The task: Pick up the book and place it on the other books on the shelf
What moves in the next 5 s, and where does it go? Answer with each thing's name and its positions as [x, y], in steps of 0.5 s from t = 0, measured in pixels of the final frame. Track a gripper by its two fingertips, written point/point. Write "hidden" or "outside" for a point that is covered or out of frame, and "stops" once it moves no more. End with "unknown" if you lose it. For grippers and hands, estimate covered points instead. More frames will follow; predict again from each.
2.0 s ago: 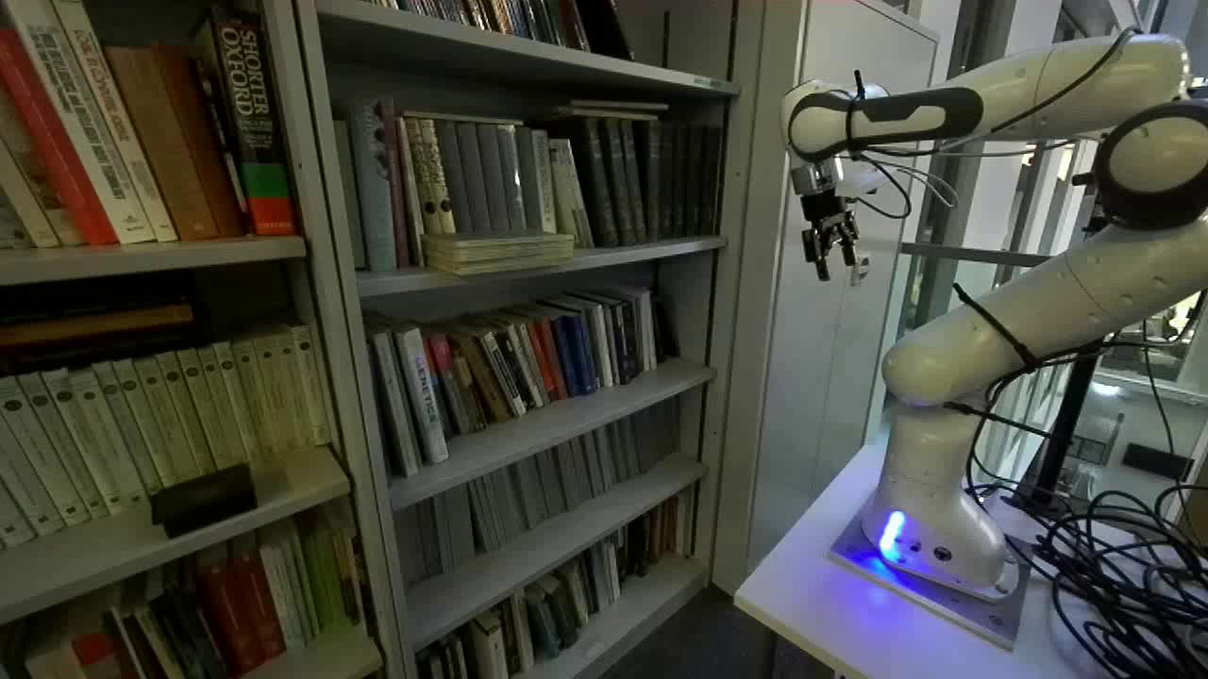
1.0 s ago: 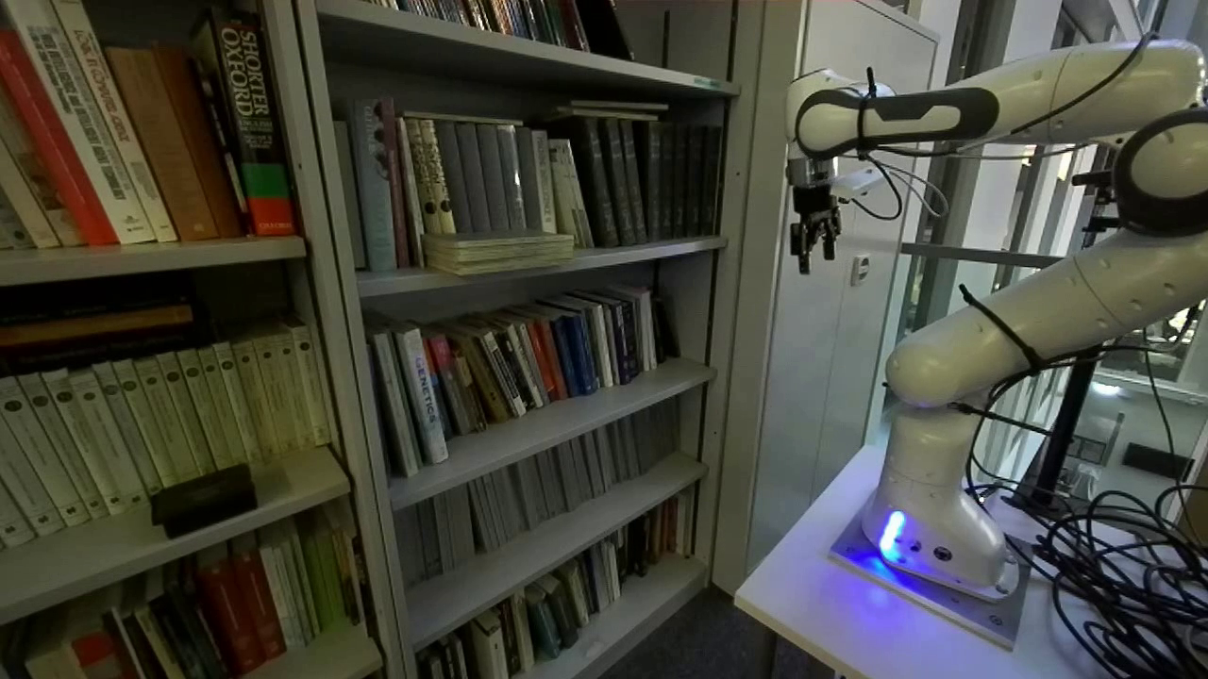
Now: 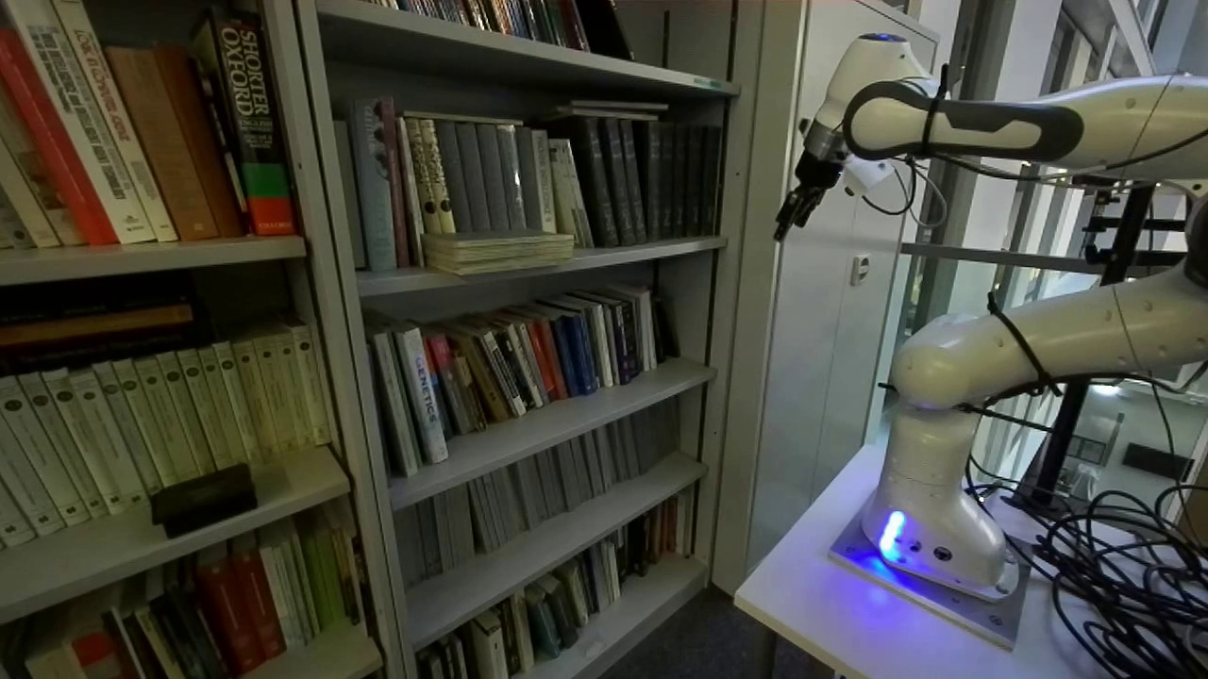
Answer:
gripper: [798, 225]/[778, 239] [793, 218]/[775, 234] [762, 193]/[751, 216] [724, 188]/[720, 221] [723, 189]/[719, 222] [699, 185]/[703, 227] [651, 166]/[660, 220] [607, 149]/[617, 205] [606, 150]/[616, 206] [604, 170]/[615, 223] [578, 175]/[590, 226]

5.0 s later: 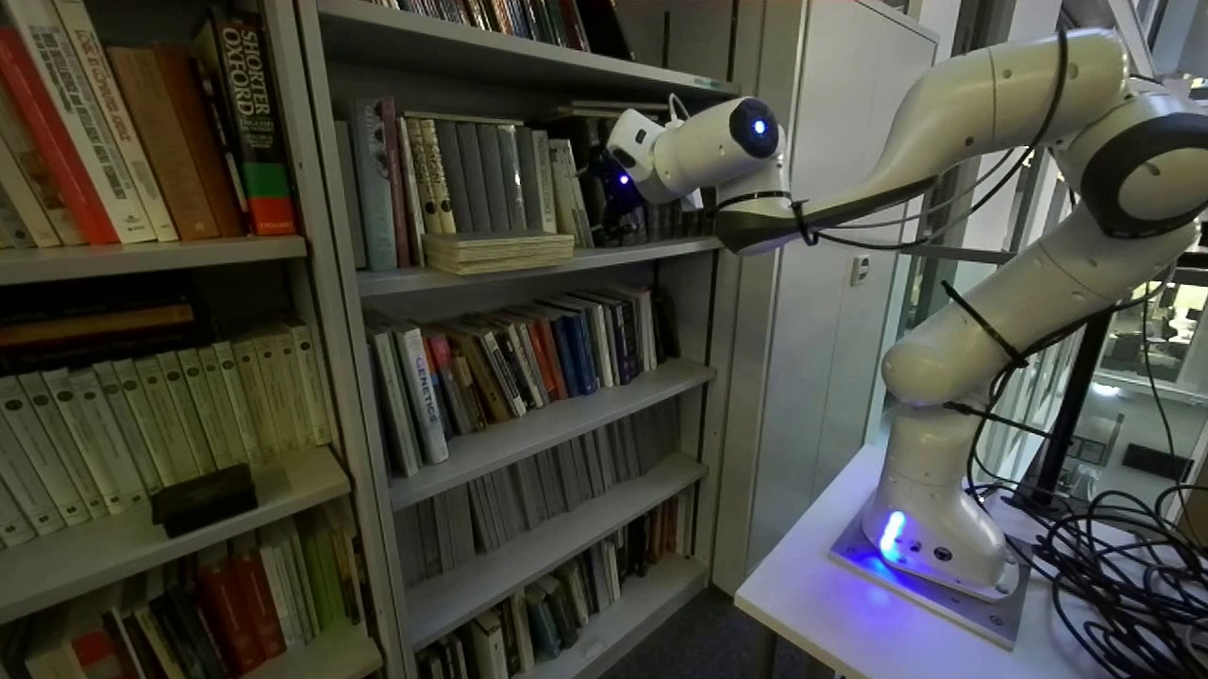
thin pale paperback book: [498, 238] [498, 238] [498, 238] [498, 238] [498, 238] [498, 238] [498, 236] [496, 233] [495, 228] [497, 214] [501, 188]
gripper: [578, 175]/[590, 226] [547, 175]/[561, 226] [533, 181]/[548, 229] [532, 196]/[547, 242] [527, 197]/[541, 243] [523, 195]/[537, 242] [520, 210]/[531, 242] [524, 225]/[526, 232] [527, 215]/[528, 222] [531, 194]/[531, 202] [542, 162]/[542, 170]

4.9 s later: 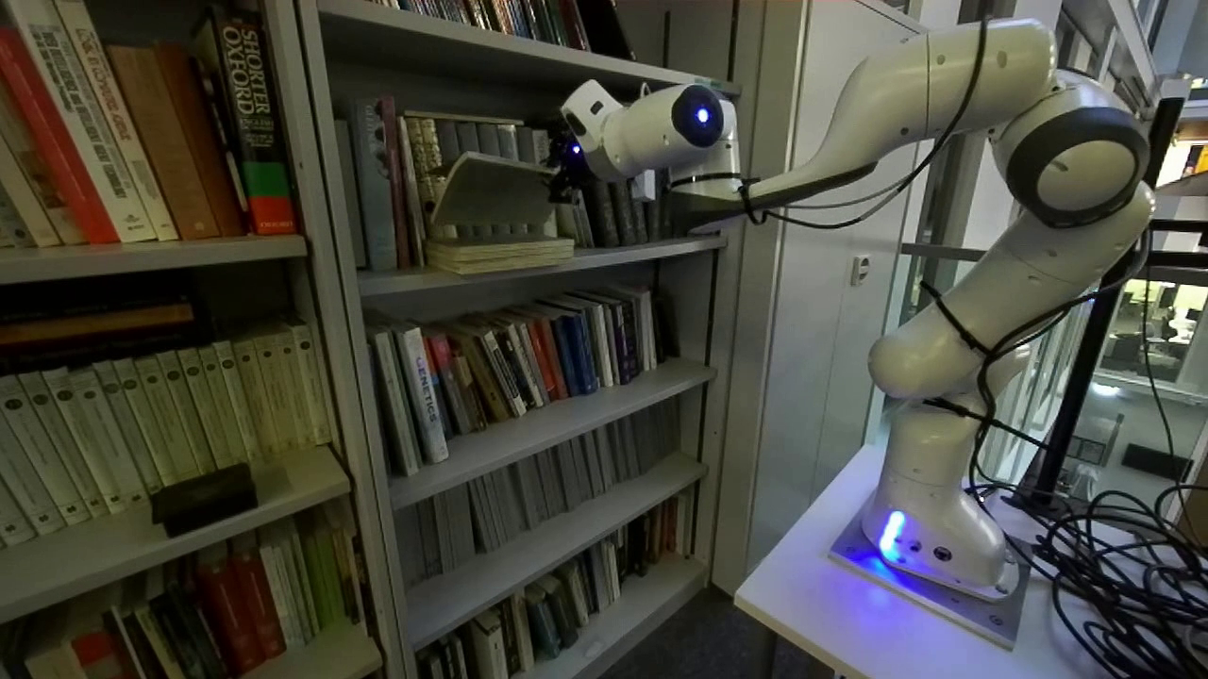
thin pale paperback book: [500, 192] [503, 161] [507, 129] [509, 101] [507, 111] [504, 124] [506, 172] [507, 214] [503, 227] [501, 235] [500, 238]
gripper: [540, 168]/[540, 176] [552, 121]/[550, 129] [558, 96]/[556, 105] [561, 87]/[559, 96] [559, 90]/[558, 100] [553, 113]/[552, 122] [550, 172]/[550, 180] [552, 189]/[552, 197] [553, 213]/[553, 220] [555, 223]/[556, 231] [554, 229]/[555, 237]

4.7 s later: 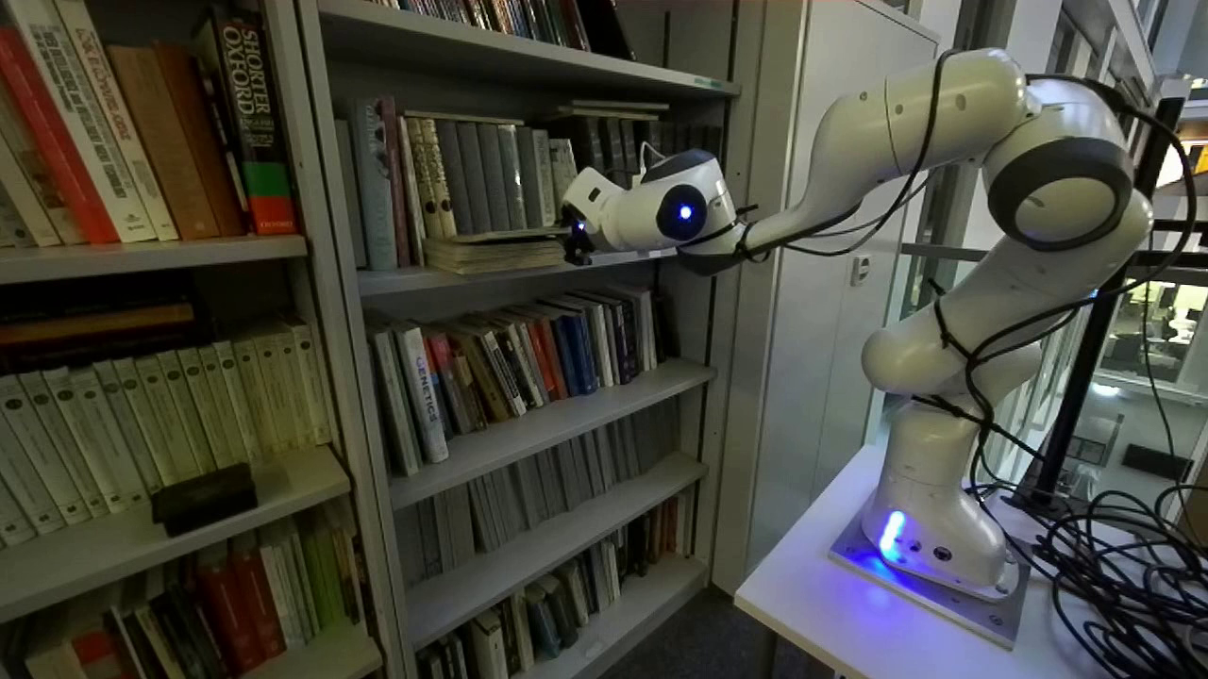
gripper: [555, 227]/[556, 234] [554, 233]/[555, 240] [552, 228]/[555, 251] [550, 215]/[557, 263] [547, 208]/[553, 258] [545, 207]/[551, 258] [543, 213]/[548, 247] [536, 208]/[546, 254] [533, 215]/[543, 256] [531, 215]/[541, 255] [531, 223]/[537, 246]

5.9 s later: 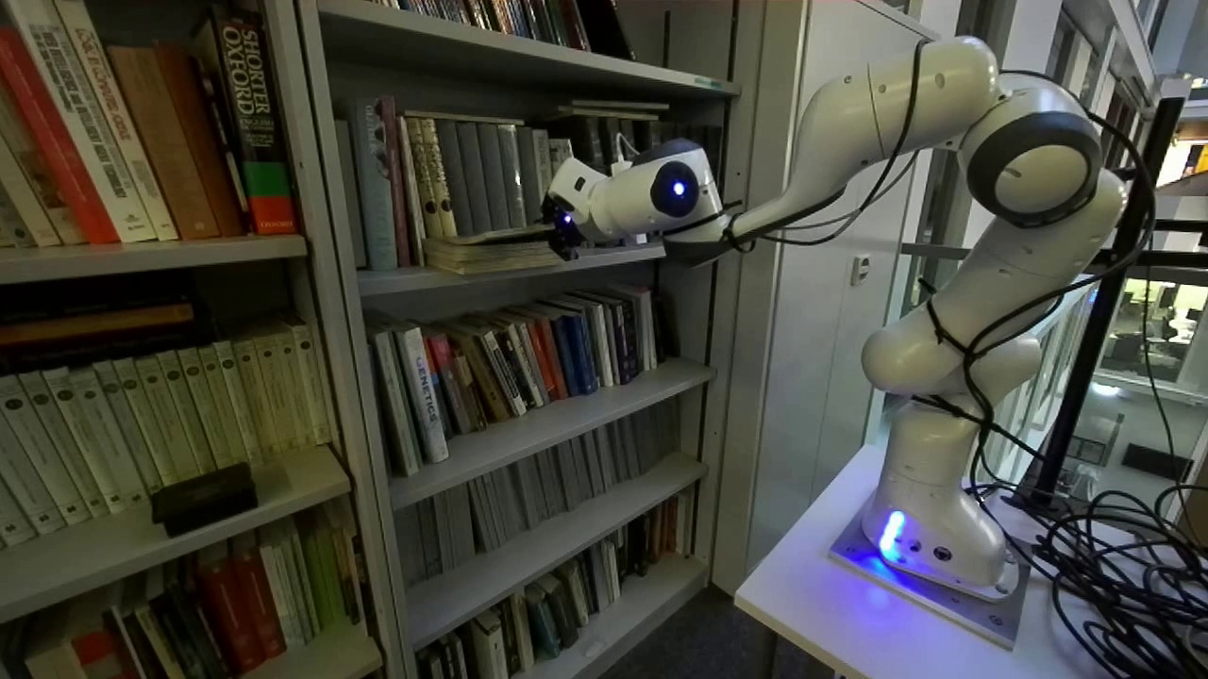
thin pale paperback book: [498, 236] [499, 180] [483, 90] [481, 72] [475, 69] [468, 67] [460, 64] [459, 68] [462, 77] [463, 83] [465, 88]
gripper: [535, 227]/[536, 233] [527, 168]/[527, 175] [522, 89]/[522, 97] [521, 68]/[520, 76] [512, 69]/[512, 77] [501, 77]/[501, 84] [494, 64]/[494, 71] [496, 64]/[495, 71] [503, 78]/[502, 85] [502, 81]/[501, 88] [495, 95]/[494, 102]

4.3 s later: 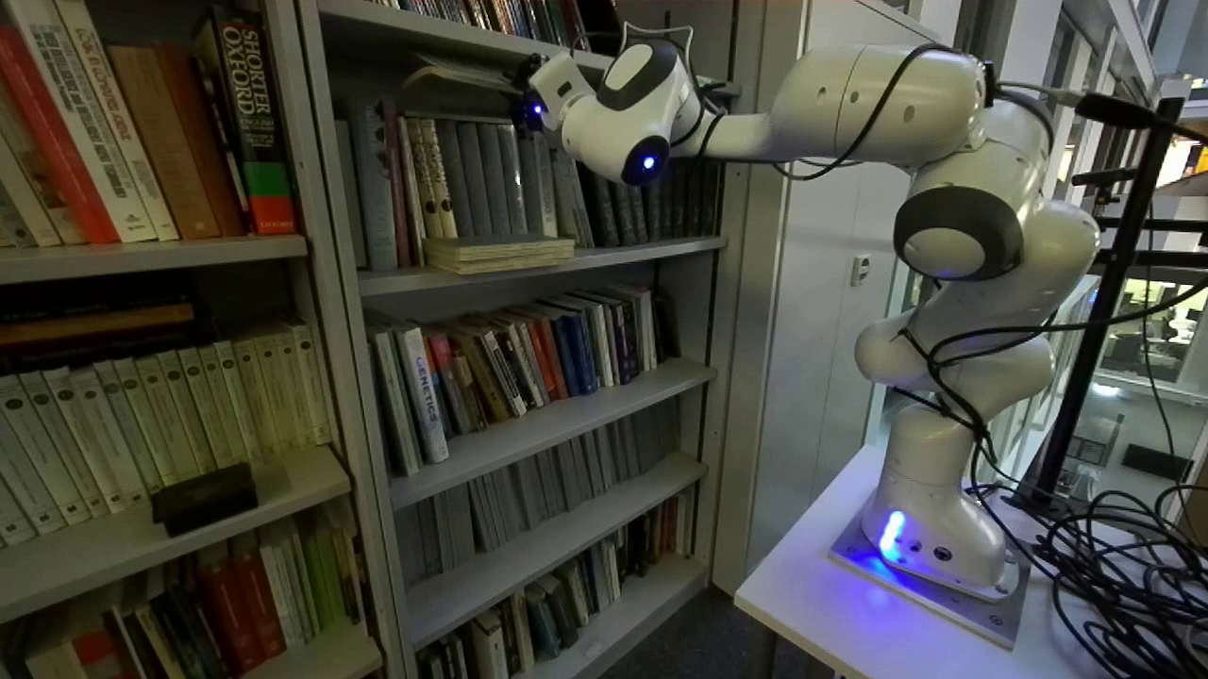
thin pale paperback book: [462, 81] [464, 86] [466, 91] [460, 95] [449, 99] stops
gripper: [503, 79]/[502, 86] [495, 91]/[494, 98] [505, 93]/[504, 99] [501, 99]/[500, 105] [474, 97]/[473, 103] [463, 98]/[463, 104] [463, 99]/[463, 105] [464, 109]/[464, 115] [461, 108]/[461, 114] [465, 84]/[465, 90] [463, 83]/[464, 90]

